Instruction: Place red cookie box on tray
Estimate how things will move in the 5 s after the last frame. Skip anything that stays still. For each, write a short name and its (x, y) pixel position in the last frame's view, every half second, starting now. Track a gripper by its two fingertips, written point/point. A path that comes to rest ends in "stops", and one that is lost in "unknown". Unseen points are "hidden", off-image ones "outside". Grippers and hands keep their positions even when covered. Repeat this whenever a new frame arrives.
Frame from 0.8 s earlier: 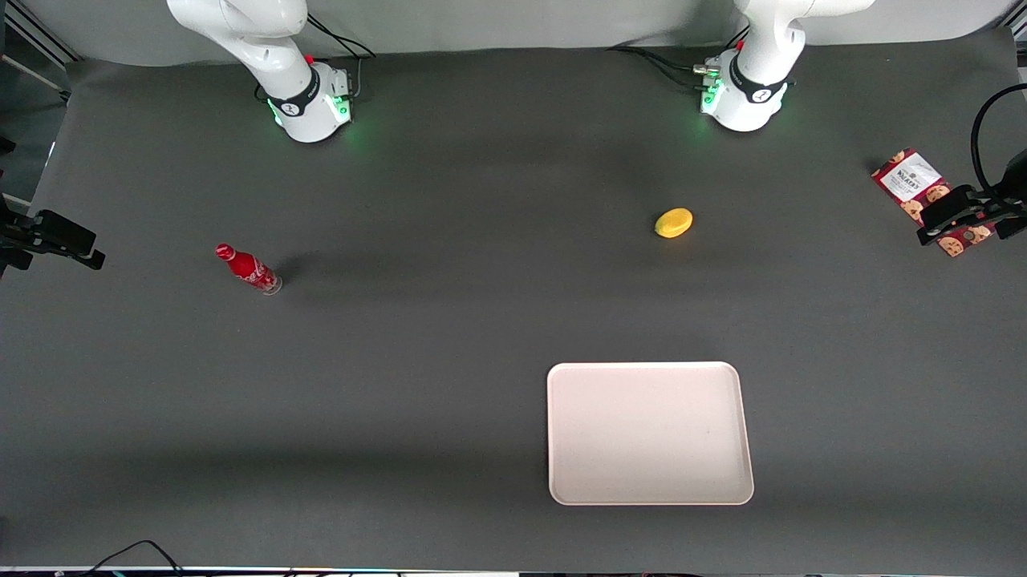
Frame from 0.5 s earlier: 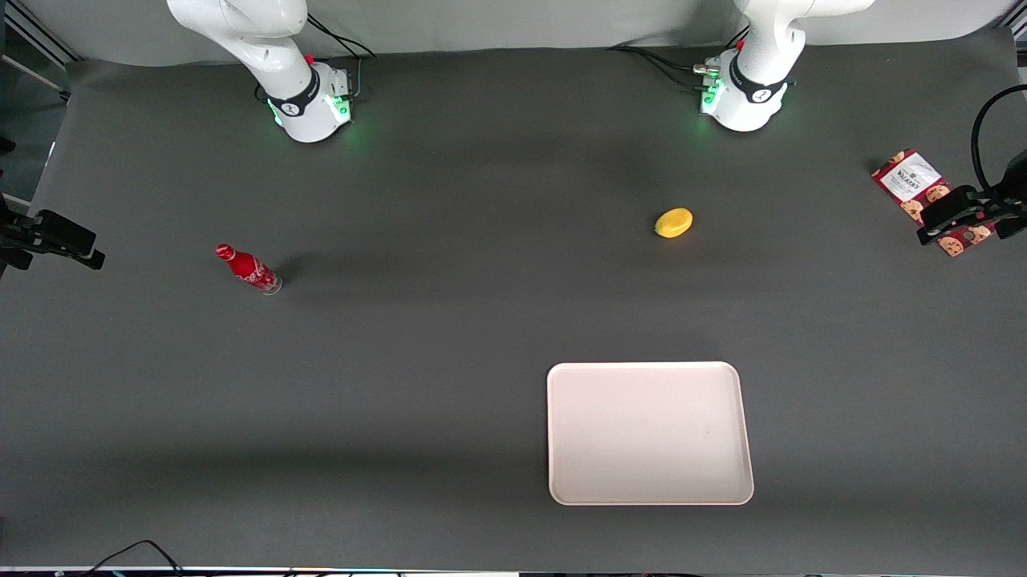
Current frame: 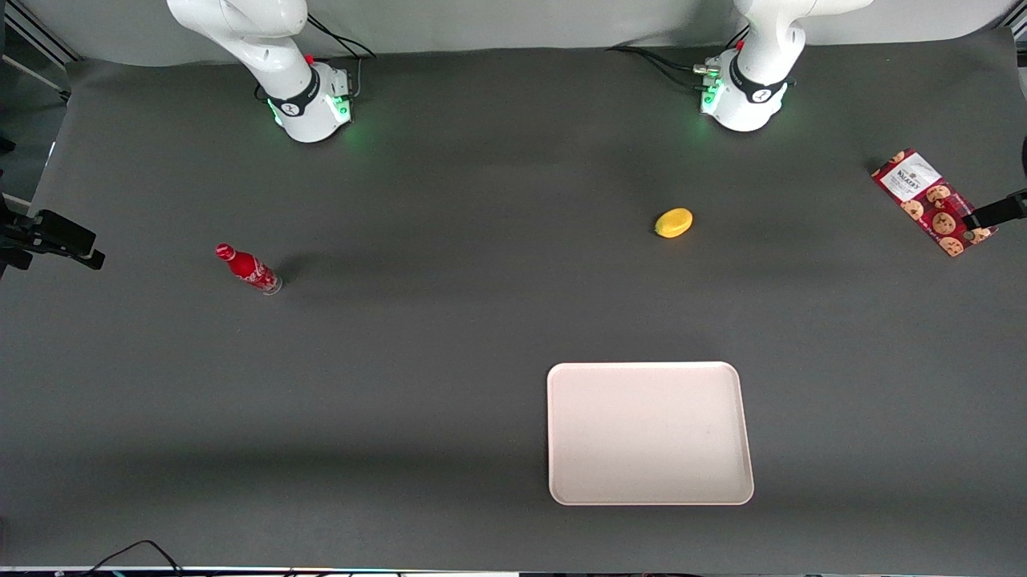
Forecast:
red cookie box: (932, 204) (932, 204) (932, 204) (932, 204) (932, 204) (942, 221) (971, 258) (941, 306) (820, 373) (754, 427) (739, 429)
gripper: (964, 225)/(1021, 205) (999, 212)/outside (962, 197)/(999, 175) (925, 209)/(956, 189) (921, 207)/(939, 196) (926, 216)/(930, 214) (975, 256)/(979, 255) (943, 300)/(949, 299) (810, 373)/(815, 373) (747, 426)/(752, 426) (726, 428)/(731, 428)

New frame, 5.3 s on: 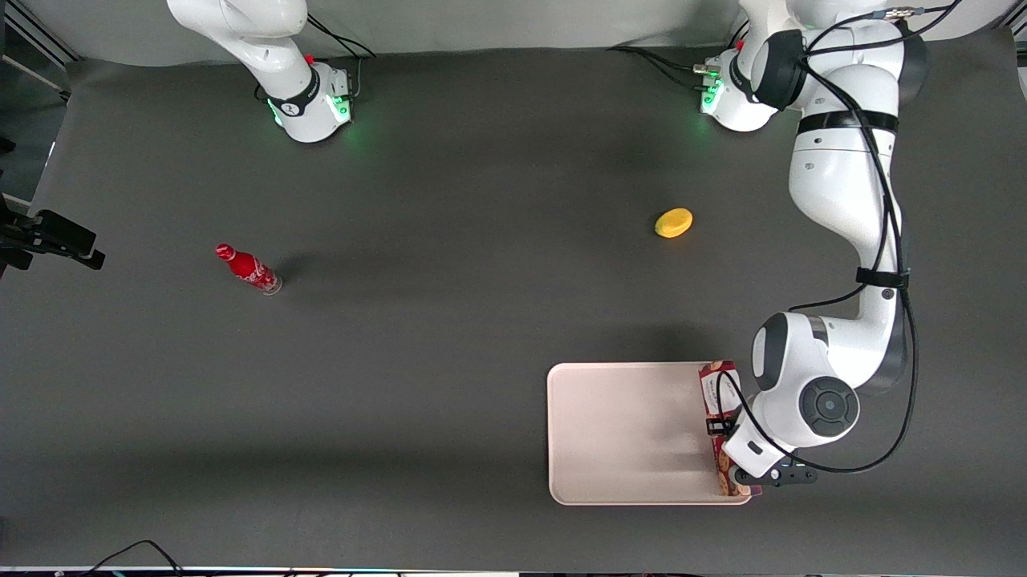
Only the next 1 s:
gripper: (719, 430)/(738, 429) (728, 433)/(779, 430) (807, 375)/(863, 370)

